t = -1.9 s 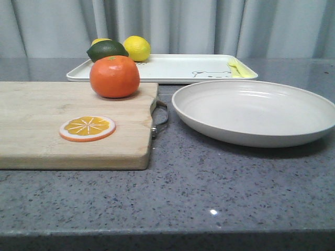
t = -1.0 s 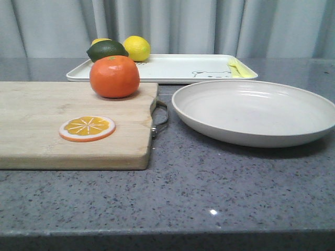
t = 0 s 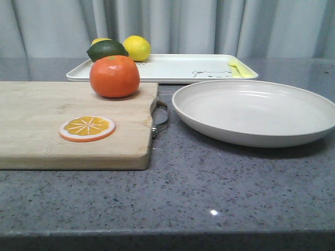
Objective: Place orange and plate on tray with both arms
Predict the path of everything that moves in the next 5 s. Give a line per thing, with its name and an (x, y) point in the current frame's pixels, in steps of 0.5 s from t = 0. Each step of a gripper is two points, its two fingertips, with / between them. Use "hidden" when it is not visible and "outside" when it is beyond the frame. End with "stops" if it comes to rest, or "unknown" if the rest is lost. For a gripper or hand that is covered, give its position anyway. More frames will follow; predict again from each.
whole orange: (115, 77) (115, 77) (115, 77) (115, 77) (115, 77) (115, 77) (115, 77) (113, 77) (115, 72) (134, 60) (213, 46)
left gripper: outside outside outside outside outside outside (135, 53)/(128, 46) (136, 75)/(128, 68) (138, 77)/(129, 68) (157, 66)/(149, 57) (241, 53)/(229, 44)

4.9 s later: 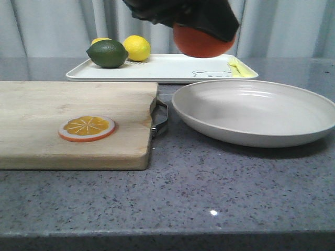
whole orange: (204, 35) (250, 93) (252, 95) (254, 98) stops
left gripper: (231, 40)/(220, 32) (278, 104)/(266, 94) (284, 88)/(273, 77) (291, 72)/(280, 61) outside outside outside outside outside outside outside
right gripper: outside outside outside outside outside outside outside outside (322, 68)/(334, 87) (304, 82)/(334, 104) (297, 103)/(333, 127)

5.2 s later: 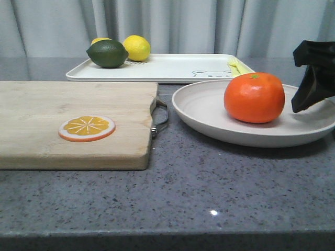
whole orange: (254, 98) (249, 98) (241, 73) (215, 4) (182, 11) (178, 36) (180, 51) (180, 55) stops
round white plate: (255, 112) (251, 113) (243, 88) (215, 18) (180, 20) (177, 44) (178, 60) (178, 63) stops
right gripper: (295, 111)/(333, 136) (307, 111)/(322, 129) (303, 83)/(317, 96) (269, 17)/(280, 24) (222, 20)/(229, 25) (215, 43)/(222, 48) (216, 58)/(222, 62) (215, 62)/(222, 66) (221, 49)/(233, 53) (234, 14)/(258, 18) outside

